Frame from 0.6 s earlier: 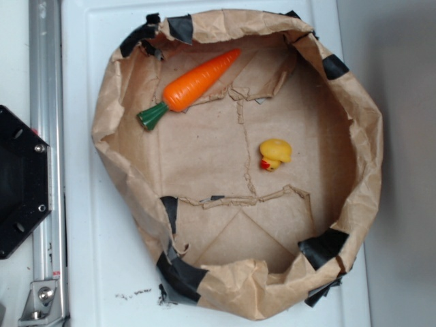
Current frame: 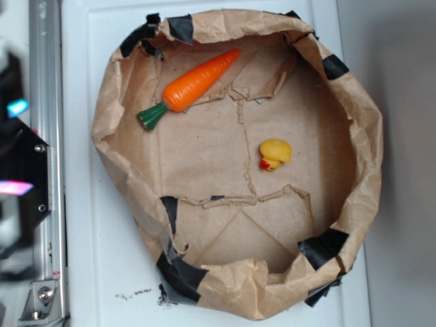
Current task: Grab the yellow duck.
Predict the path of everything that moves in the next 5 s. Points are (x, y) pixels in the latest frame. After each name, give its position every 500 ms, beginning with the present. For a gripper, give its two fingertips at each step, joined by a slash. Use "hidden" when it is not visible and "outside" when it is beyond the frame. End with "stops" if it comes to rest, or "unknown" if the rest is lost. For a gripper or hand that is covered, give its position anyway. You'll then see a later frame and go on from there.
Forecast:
yellow rubber duck: (275, 154) (275, 154) (275, 154) (275, 154) (275, 154) (276, 155) (281, 160) (286, 165) (265, 178) (237, 193) (221, 202)
black robot gripper: (26, 106)/(29, 187) (111, 106)/(110, 178) (196, 106)/(191, 169) (234, 106)/(228, 163) (258, 110)/(252, 158) (271, 111)/(266, 158) (283, 115)/(280, 162) (296, 118)/(295, 165) (276, 143)/(273, 183) (247, 172)/(242, 203) (230, 189)/(223, 215)

